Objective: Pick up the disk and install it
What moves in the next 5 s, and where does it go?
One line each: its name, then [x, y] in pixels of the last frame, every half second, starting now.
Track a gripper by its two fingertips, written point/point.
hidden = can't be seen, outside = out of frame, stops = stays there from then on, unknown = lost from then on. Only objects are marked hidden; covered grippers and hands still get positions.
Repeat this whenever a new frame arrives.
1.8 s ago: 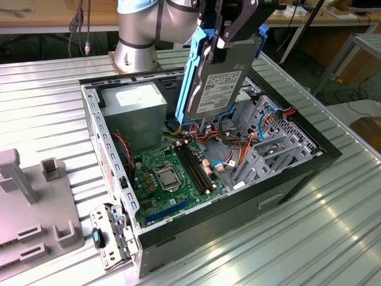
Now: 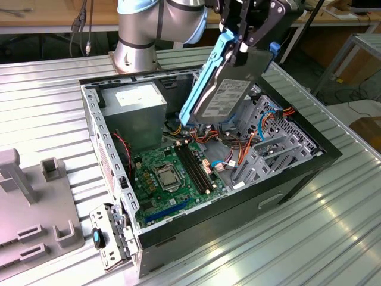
hard disk in blue caddy: [228, 83] [231, 86] [233, 87] [233, 87] [241, 85] [250, 83] [258, 81] [272, 89] [277, 93] [280, 96] [285, 99]
gripper: [228, 51]/[238, 63] [235, 55]/[246, 66] [235, 55]/[246, 66] [235, 55]/[246, 66] [237, 55]/[248, 66] [249, 51]/[260, 62] [257, 50]/[269, 60] [274, 57]/[287, 67] [276, 63]/[289, 74] [280, 66]/[292, 77] [283, 73]/[296, 84]

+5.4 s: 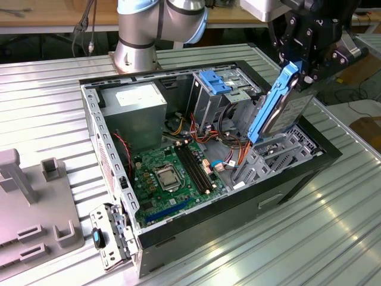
hard disk in blue caddy: [289, 101] [292, 103] [294, 106] [293, 110] [293, 113] [293, 115] [292, 118] [292, 118] [292, 119] [293, 117] [294, 116]
gripper: [289, 73]/[302, 84] [293, 75]/[305, 86] [297, 77]/[309, 88] [295, 82]/[307, 93] [295, 86]/[307, 97] [295, 89]/[307, 99] [295, 91]/[306, 102] [294, 94]/[305, 105] [293, 96]/[303, 107] [298, 91]/[309, 102] [301, 88]/[312, 99]

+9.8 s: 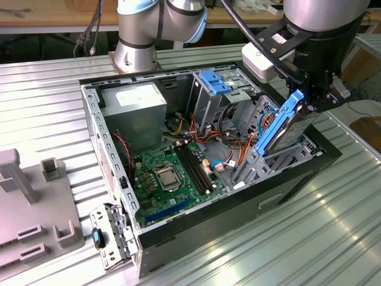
hard disk in blue caddy: [291, 123] [290, 125] [289, 126] [288, 127] [285, 132] [277, 143] [266, 159] stops
gripper: [298, 96]/[309, 107] [297, 98]/[308, 109] [296, 100]/[307, 110] [295, 101]/[306, 112] [295, 102]/[306, 112] [294, 101]/[307, 113] [294, 100]/[307, 113] [300, 105]/[304, 109] [298, 110]/[298, 110] [299, 110]/[299, 110] [295, 112]/[295, 112]

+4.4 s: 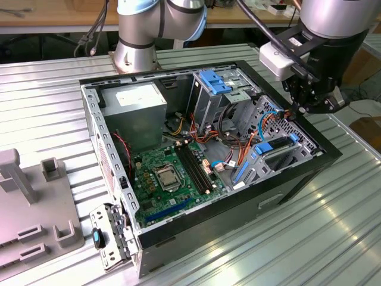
gripper: [298, 110]/[299, 110] [295, 112]/[295, 112] [298, 112]/[298, 112] [299, 111]/[299, 111] [299, 110]/[299, 111] [299, 112]/[299, 112] [297, 118]/[297, 118] [296, 119]/[296, 119] [297, 118]/[298, 118] [305, 115]/[305, 115] [306, 110]/[306, 110]

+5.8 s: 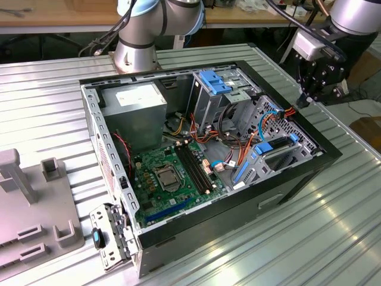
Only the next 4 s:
gripper: [304, 103]/[304, 103] [300, 103]/[301, 103] [300, 99]/[300, 100] [297, 96]/[297, 96] [295, 96]/[295, 96] [293, 95]/[293, 95] [292, 94]/[292, 95] stops

